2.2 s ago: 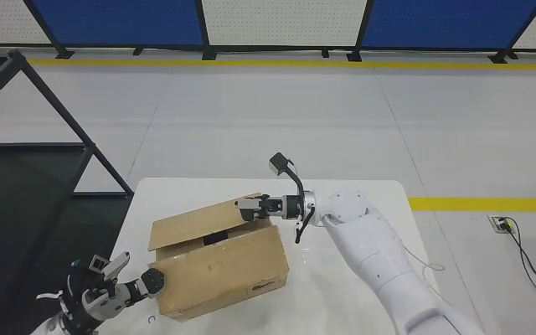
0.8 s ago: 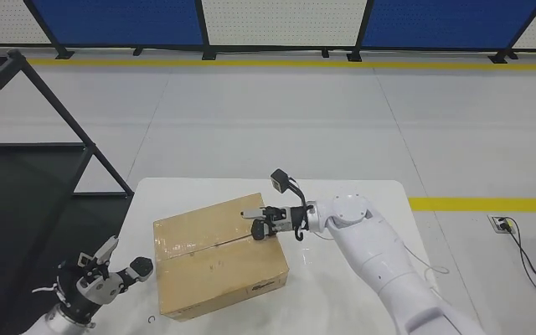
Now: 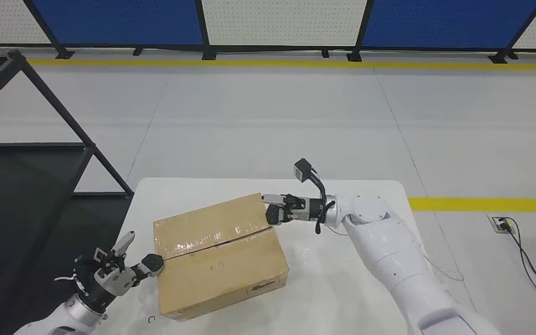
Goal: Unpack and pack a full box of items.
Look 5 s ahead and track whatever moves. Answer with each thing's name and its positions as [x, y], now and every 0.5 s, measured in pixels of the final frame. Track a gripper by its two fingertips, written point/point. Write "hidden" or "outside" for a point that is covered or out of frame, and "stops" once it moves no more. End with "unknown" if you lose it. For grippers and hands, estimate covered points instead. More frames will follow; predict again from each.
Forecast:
brown cardboard box: [218, 258] [218, 258] [209, 262] stops
robot's right gripper: [263, 198]/[268, 216] [273, 218]/[280, 234] [264, 233]/[271, 246] [275, 224]/[279, 238] [302, 237]/[299, 251] [309, 255]/[306, 266] [309, 254]/[306, 266] [309, 254]/[306, 266] [301, 256]/[311, 255] [301, 267]/[324, 246] [298, 276]/[319, 239]

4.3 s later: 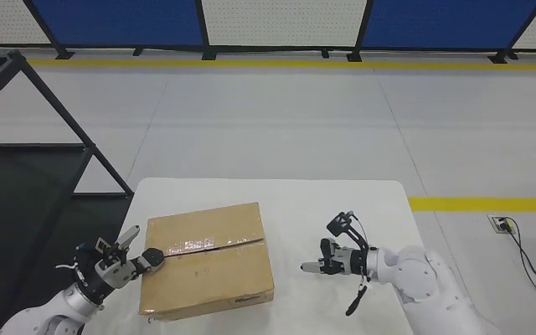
robot's right gripper: [302, 268]/[324, 246] [297, 271]/[320, 247] [297, 286]/[316, 242] [291, 284]/[311, 240] [280, 277]/[303, 234] [277, 278]/[298, 235] [273, 270]/[295, 230] [280, 251]/[309, 218] [289, 255]/[322, 224] [297, 256]/[333, 228] [291, 256]/[328, 230]

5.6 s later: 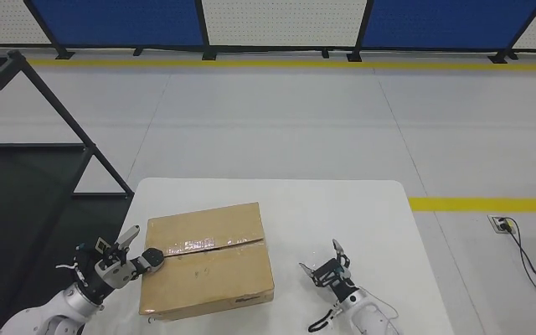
robot's right gripper: [299, 266]/[336, 239] [298, 282]/[332, 246] [289, 281]/[320, 244] [280, 269]/[311, 237] [293, 251]/[334, 231] [301, 251]/[344, 234] [283, 265]/[318, 237] [274, 269]/[307, 239] [282, 249]/[322, 229] [299, 244]/[344, 230] [307, 237]/[352, 225]

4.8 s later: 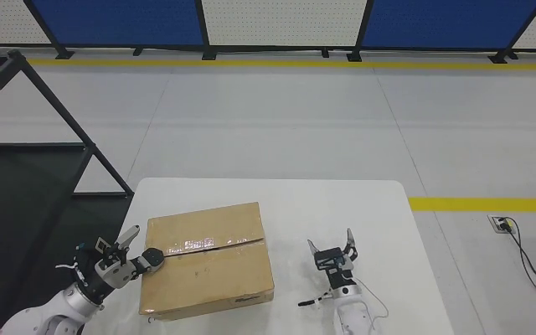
robot's left gripper: [161, 255]/[134, 226] [161, 255]/[134, 226] [161, 255]/[134, 226] [161, 255]/[134, 226] [161, 255]/[134, 226] [161, 255]/[134, 226] [157, 259]/[128, 232] [147, 263]/[110, 239] [137, 265]/[89, 242] [133, 252]/[81, 228] [147, 253]/[109, 224]
robot's right gripper: [307, 241]/[353, 229] [316, 232]/[362, 223] [329, 228]/[378, 222] [321, 232]/[376, 224] [304, 233]/[370, 224] [304, 233]/[370, 224] [281, 215]/[348, 202] [249, 205]/[310, 185] [234, 203]/[290, 179] [234, 207]/[290, 183] [212, 205]/[256, 174]

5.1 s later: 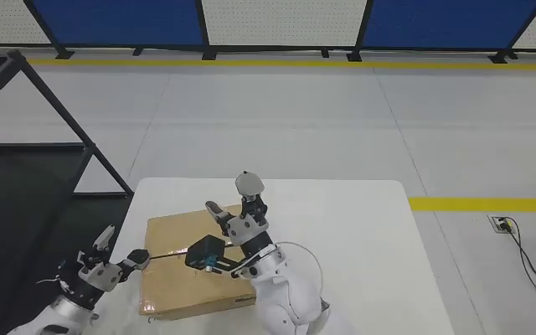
robot's left gripper: [147, 254]/[109, 225] [147, 256]/[109, 227] [147, 257]/[109, 228] [147, 258]/[108, 229] [145, 259]/[105, 231] [145, 262]/[104, 234] [142, 265]/[99, 238] [135, 263]/[85, 239] [135, 253]/[90, 227] [147, 251]/[109, 223] [149, 253]/[110, 225]
robot's right gripper: [208, 204]/[250, 172] [200, 209]/[236, 176] [185, 217]/[211, 182] [173, 222]/[190, 188] [166, 228]/[172, 194] [155, 233]/[148, 203] [144, 231]/[133, 203] [162, 208]/[192, 175] [203, 207]/[256, 174] [223, 224]/[260, 183] [221, 239]/[249, 195]

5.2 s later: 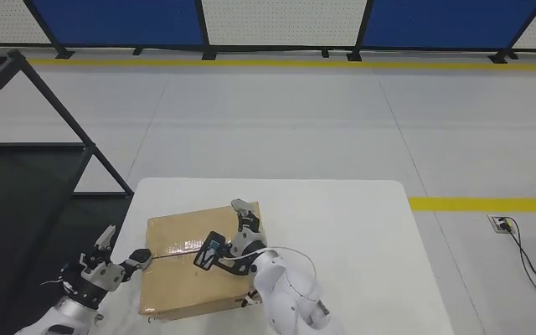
robot's left gripper: [149, 254]/[109, 225] [150, 255]/[111, 227] [147, 258]/[107, 230] [123, 253]/[69, 232] [159, 256]/[116, 228] [166, 259]/[132, 229] [150, 261]/[105, 235] [136, 269]/[89, 243] [109, 266]/[44, 251] [98, 263]/[30, 254] [106, 262]/[41, 252]
robot's right gripper: [215, 241]/[242, 197] [209, 226]/[214, 217] [205, 238]/[205, 238] [206, 244]/[206, 243] [204, 245]/[205, 245] [206, 246]/[206, 245] [211, 243]/[211, 242] [196, 235]/[197, 234] [186, 227]/[187, 227] [182, 218]/[182, 218] [173, 245]/[174, 245]

